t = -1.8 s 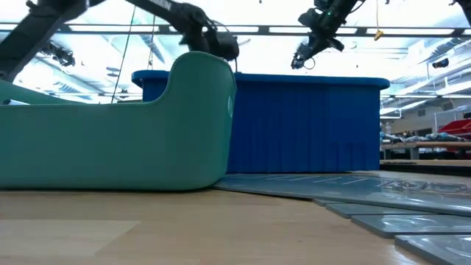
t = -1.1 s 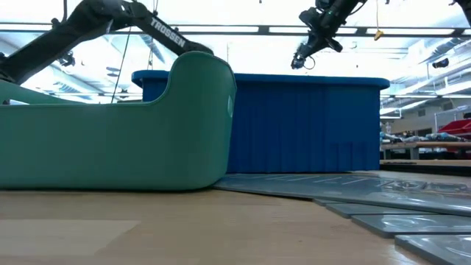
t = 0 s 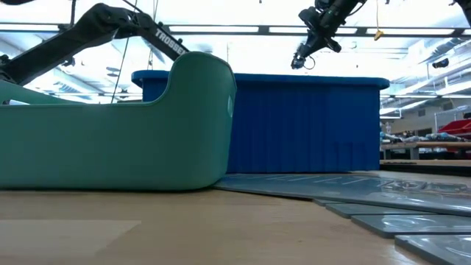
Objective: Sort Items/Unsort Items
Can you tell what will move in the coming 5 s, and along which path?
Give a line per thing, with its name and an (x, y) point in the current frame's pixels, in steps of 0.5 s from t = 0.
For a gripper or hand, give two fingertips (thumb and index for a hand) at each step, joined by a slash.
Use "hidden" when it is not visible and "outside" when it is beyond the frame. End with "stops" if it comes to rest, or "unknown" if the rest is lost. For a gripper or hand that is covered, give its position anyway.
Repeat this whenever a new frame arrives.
human hand on the left: outside outside outside outside outside outside outside outside (80, 48)/(57, 90) (96, 55)/(24, 85) (99, 26)/(68, 54)
robot's left gripper: (210, 166)/(223, 164) (215, 157)/(218, 157) (230, 66)/(233, 63) outside (191, 16)/outside (209, 40)/(218, 30) (227, 83)/(229, 82) (215, 132)/(215, 132) (212, 142)/(212, 142) (212, 153)/(212, 153) (216, 138)/(216, 138)
robot's right gripper: (302, 57)/(302, 57) (301, 56)/(301, 56) (300, 55)/(300, 55) (298, 54)/(298, 54) (297, 53)/(297, 53) (297, 53)/(297, 53) (297, 52)/(297, 52) (292, 50)/(292, 50) stops

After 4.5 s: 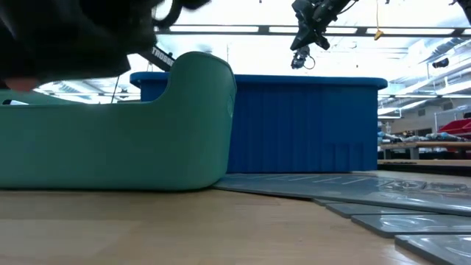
human hand on the left: (96, 55)/(24, 85) (99, 26)/(68, 54) (110, 67)/(78, 98) (127, 52)/(93, 81) (125, 76)/(90, 98) (126, 63)/(92, 98) (128, 33)/(90, 74) (131, 14)/(77, 64) (137, 31)/(69, 87) (130, 61)/(70, 101) (125, 40)/(83, 77)
robot's left gripper: (212, 153)/(212, 153) (216, 138)/(216, 138) (216, 145)/(216, 145) (218, 152)/(218, 152) (216, 147)/(216, 147) (218, 149)/(218, 149) (233, 142)/(233, 142) (221, 138)/(225, 138) (212, 147)/(224, 146) (216, 151)/(227, 151) (218, 151)/(223, 151)

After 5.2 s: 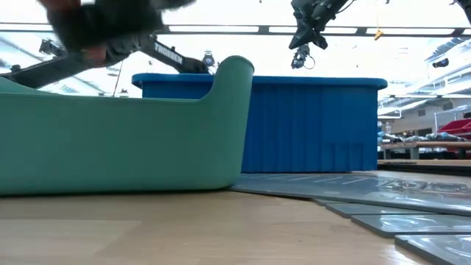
yellow cube block: hidden hidden (219, 21) (183, 19) hidden hidden hidden hidden hidden hidden hidden
human hand on the left: (129, 21)/(96, 59) outside outside outside outside outside outside outside (185, 33)/(157, 74) (170, 74)/(140, 115) (190, 55)/(159, 102)
robot's left gripper: (218, 141)/(224, 141) (226, 76)/(232, 73) (211, 36)/(217, 29) (166, 20)/(174, 9) (147, 22)/outside (208, 54)/(219, 45) (234, 89)/(244, 81) (243, 119)/(253, 114) (244, 141)/(244, 141) (234, 152)/(234, 152) (241, 144)/(241, 144)
robot's right gripper: (289, 48)/(289, 48) (285, 45)/(285, 46) (284, 44)/(284, 44) (283, 43)/(283, 43) (283, 43)/(283, 43) (284, 43)/(284, 44) (280, 42)/(280, 42) (275, 40)/(275, 40) (270, 36)/(271, 36) stops

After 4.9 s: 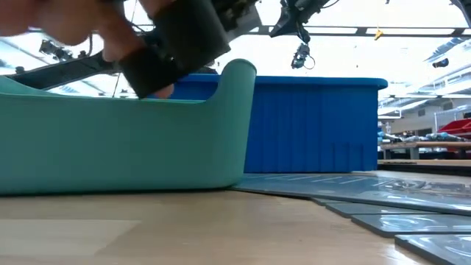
human hand on the left: (197, 46)/(164, 93) (163, 91)/(141, 137) (191, 27)/(155, 71) (185, 19)/(149, 68) (179, 38)/(139, 102) (175, 14)/(140, 61) (166, 0)/(121, 49) (192, 27)/(157, 91) (188, 79)/(149, 151) (188, 110)/(141, 185) outside
robot's left gripper: (240, 149)/(240, 149) (237, 154)/(237, 154) (249, 146)/(249, 146) (242, 140)/(246, 139) (240, 154)/(247, 154) (243, 153)/(245, 153) (239, 139)/(240, 139) (245, 144)/(250, 143) (243, 154)/(249, 154) (244, 163)/(249, 164) (247, 134)/(250, 135)

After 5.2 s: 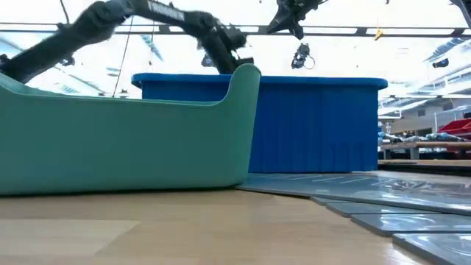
green plastic bin: (130, 136) (130, 136) (130, 136) (130, 136) (130, 136) (130, 136) (126, 136) (116, 135) (106, 134) (100, 134) (100, 134)
long yellow block: hidden (236, 34) (205, 1) (167, 24) (142, 58) hidden hidden hidden hidden hidden hidden
robot's left gripper: (247, 106)/(249, 105) (239, 39)/(242, 33) outside (188, 18)/(184, 3) (141, 76)/(132, 62) (155, 60)/(143, 36) outside outside outside outside outside
robot's right gripper: (267, 32)/(267, 32) (274, 17)/(274, 17) (271, 5)/(271, 5) outside outside outside (287, 29)/(287, 29) (258, 108)/(258, 108) outside outside outside

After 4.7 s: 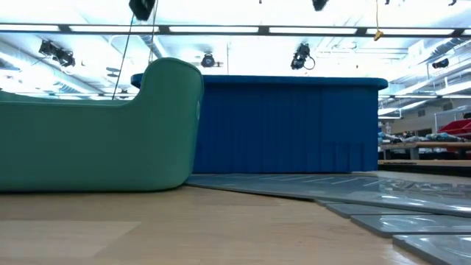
robot's left gripper: outside (134, 17)/(134, 17) (113, 61)/(113, 61) (123, 61)/(123, 61) (128, 81)/(128, 81) (128, 97)/(128, 96) (132, 80)/(132, 79) (129, 64)/(129, 63) (126, 35)/(125, 35) stops
robot's right gripper: outside (347, 6)/(347, 6) (379, 29)/(379, 29) (359, 58)/(359, 58) (363, 79)/(363, 79) (363, 78)/(363, 79) (363, 78)/(363, 79) stops

